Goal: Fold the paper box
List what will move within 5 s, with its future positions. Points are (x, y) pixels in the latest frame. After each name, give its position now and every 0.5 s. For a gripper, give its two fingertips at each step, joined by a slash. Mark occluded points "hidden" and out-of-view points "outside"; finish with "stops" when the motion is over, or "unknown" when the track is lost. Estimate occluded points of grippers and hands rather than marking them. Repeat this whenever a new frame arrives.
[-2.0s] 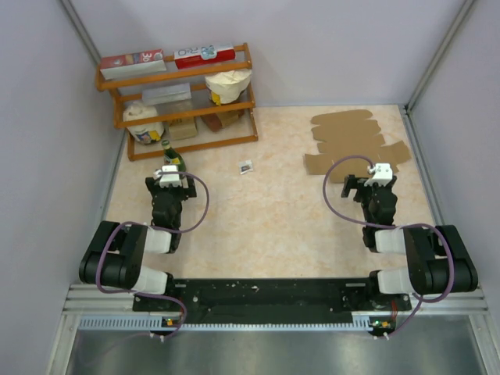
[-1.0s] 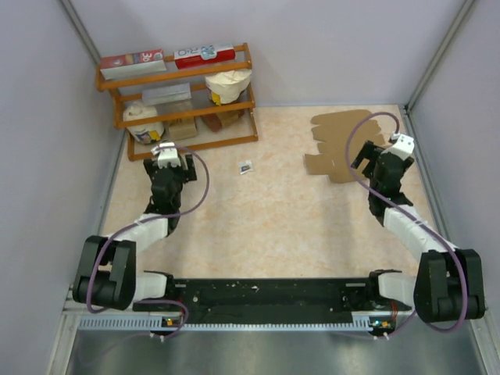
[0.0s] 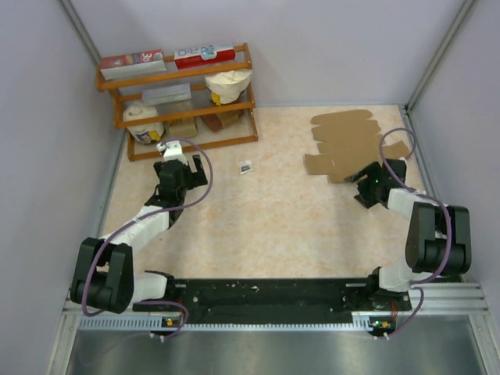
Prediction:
flat brown cardboard box blank: (351, 147) (351, 147) (350, 147) (347, 146) (341, 156) (332, 180) (306, 190) (306, 199) (295, 206) (286, 213) (278, 219)
robot's left gripper: (176, 174)/(201, 170) (179, 174)/(204, 170) (181, 174)/(206, 170) (183, 173)/(207, 168) (192, 172)/(215, 168) (199, 169)/(221, 167) (201, 167)/(223, 165) (203, 163)/(224, 162) (212, 149)/(228, 150) (240, 148)/(244, 154) (247, 157)/(246, 165)
robot's right gripper: (347, 180)/(356, 196) (353, 172)/(358, 186) (356, 173)/(358, 179) (356, 175)/(356, 176) (358, 184)/(358, 184) (359, 205)/(359, 205) (345, 192)/(346, 193) (346, 193)/(346, 193) (311, 194)/(312, 193) (305, 197)/(306, 197) (305, 198)/(305, 198)

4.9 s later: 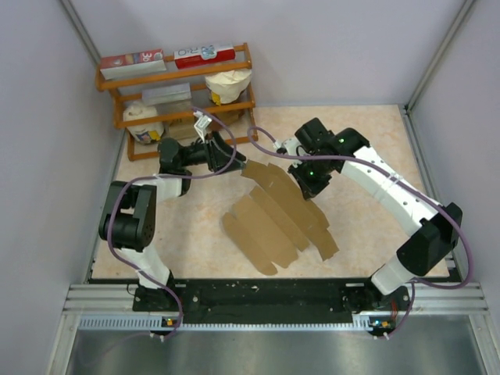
robot's left gripper: (246, 157)/(246, 164) (250, 154)/(256, 165) (252, 163)/(256, 169) (258, 172)/(258, 172) (256, 173)/(256, 173) (250, 169)/(257, 176) (256, 151)/(262, 165) (266, 165)/(269, 175) (268, 170)/(268, 171) stops
robot's right gripper: (305, 198)/(306, 198) (304, 200)/(304, 199) (304, 200)/(304, 200) (305, 199)/(305, 199) (305, 189)/(305, 189) (302, 191)/(302, 191) (299, 192)/(299, 192) (297, 193)/(297, 193) stops

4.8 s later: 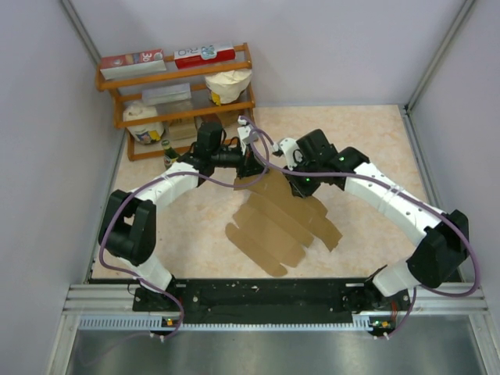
flat brown cardboard box blank: (280, 221) (280, 222) (281, 217) (283, 203) (283, 206) (284, 209) (285, 216) (286, 224) (285, 227) stops
robot's left gripper: (268, 170)/(268, 170) (267, 168)/(269, 173) (255, 157)/(261, 164) (247, 155)/(255, 161) (241, 151)/(249, 157) (237, 148)/(245, 154) (236, 148)/(245, 154) (248, 156)/(254, 163) (260, 168)/(264, 174) (261, 170)/(265, 175) (255, 173)/(261, 178)
robot's right gripper: (293, 194)/(295, 192) (295, 193)/(295, 193) (298, 191)/(298, 191) (302, 182)/(302, 182) (298, 181)/(299, 181) (300, 183)/(300, 183) (303, 189)/(303, 189) (297, 196)/(297, 195) stops

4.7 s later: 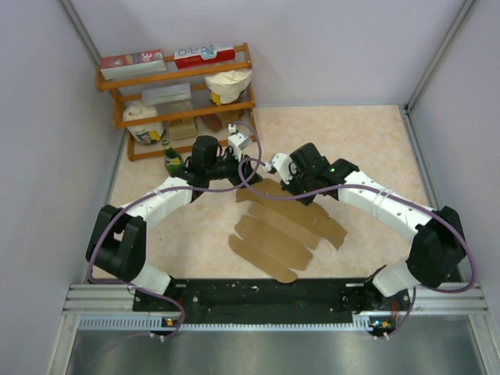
robot's left gripper: (257, 173)/(262, 178) (255, 173)/(261, 179) (257, 175)/(263, 182) (261, 184)/(266, 190) (262, 184)/(266, 187) (265, 189)/(269, 191) (269, 190)/(273, 191) (271, 189)/(274, 189) (274, 189)/(279, 189) (262, 193)/(271, 194) (239, 199)/(252, 202)

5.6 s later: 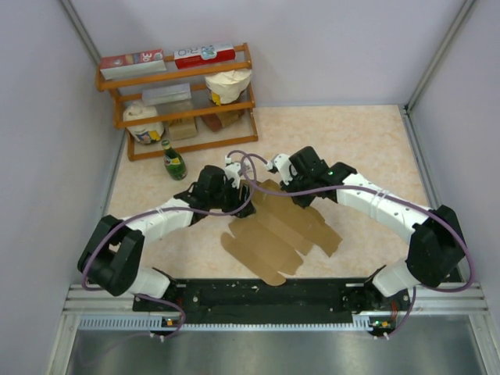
robot's left gripper: (244, 206)/(255, 210) (245, 204)/(255, 209) (244, 207)/(254, 211) (251, 210)/(257, 212) (257, 213)/(263, 216) (261, 216)/(267, 219) (263, 217)/(269, 220) (256, 206)/(264, 213) (233, 163)/(244, 166) (244, 159)/(253, 161) (248, 171)/(256, 172)

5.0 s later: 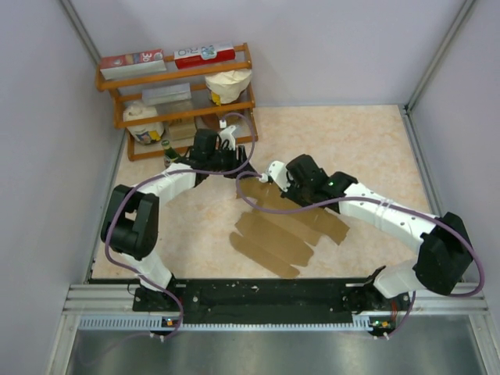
flat brown cardboard box blank: (284, 226) (287, 230) (290, 232) (288, 230) (287, 228) (289, 228) (288, 225) (287, 223) (286, 220) (286, 217) (287, 213)
robot's left gripper: (248, 172)/(256, 174) (250, 181)/(257, 182) (250, 188)/(256, 189) (253, 186)/(259, 186) (254, 180)/(260, 180) (255, 178)/(260, 178) (253, 169)/(257, 169) (247, 168)/(251, 166) (243, 177)/(248, 176) (248, 184)/(254, 184) (247, 186)/(253, 186)
robot's right gripper: (298, 196)/(298, 196) (296, 198)/(296, 197) (297, 196)/(297, 195) (297, 193)/(297, 192) (296, 192)/(296, 192) (302, 191)/(302, 191) (301, 189)/(301, 188) (301, 188)/(301, 188) (299, 190)/(299, 190) (298, 185)/(298, 185) (294, 180)/(294, 180)

